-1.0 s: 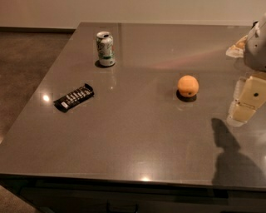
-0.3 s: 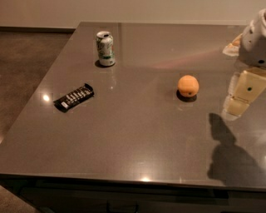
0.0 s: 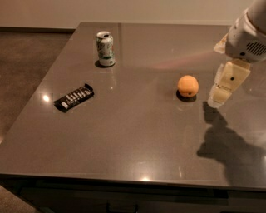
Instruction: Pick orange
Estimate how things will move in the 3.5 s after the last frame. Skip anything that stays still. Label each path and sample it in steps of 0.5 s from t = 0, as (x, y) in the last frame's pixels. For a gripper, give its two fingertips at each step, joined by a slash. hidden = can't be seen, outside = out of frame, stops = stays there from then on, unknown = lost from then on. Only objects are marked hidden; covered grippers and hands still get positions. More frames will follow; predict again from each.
orange: (188, 86) (188, 86) (188, 86) (188, 86) (188, 87) (188, 83) (189, 71) (189, 60)
robot gripper: (213, 105)/(216, 50) (199, 100)/(205, 53) (190, 102)/(197, 59) (186, 103)/(193, 63) (184, 100)/(188, 73) (183, 93)/(184, 77) (184, 82)/(185, 65) (185, 70)/(186, 53)

